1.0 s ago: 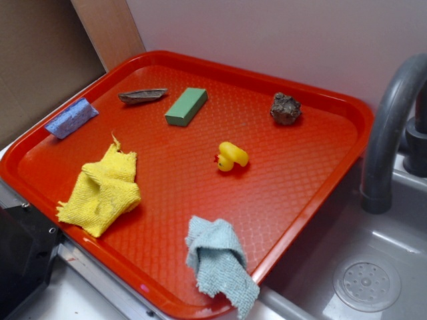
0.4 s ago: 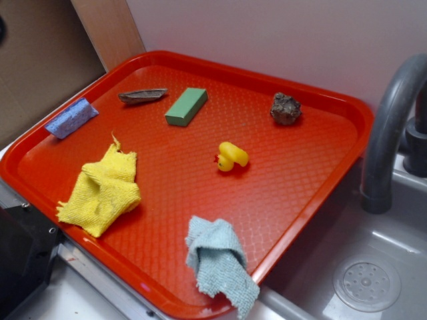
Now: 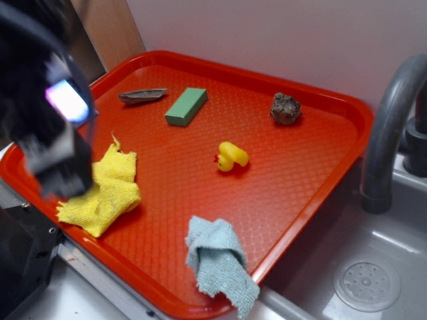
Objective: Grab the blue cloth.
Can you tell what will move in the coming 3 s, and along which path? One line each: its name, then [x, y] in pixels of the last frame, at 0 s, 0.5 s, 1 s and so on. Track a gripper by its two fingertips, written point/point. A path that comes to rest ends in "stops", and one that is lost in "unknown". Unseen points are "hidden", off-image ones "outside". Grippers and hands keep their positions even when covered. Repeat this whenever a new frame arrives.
light blue cloth: [220, 263] [220, 263] [220, 263] [221, 259] [224, 242] [210, 197] [184, 132]
robot's right gripper: [104, 134]/[95, 196] [129, 151]/[103, 217] [132, 152]/[106, 218] [222, 233]/[203, 304] [243, 232]/[236, 282] [225, 218]/[224, 240] [177, 160]/[180, 175]

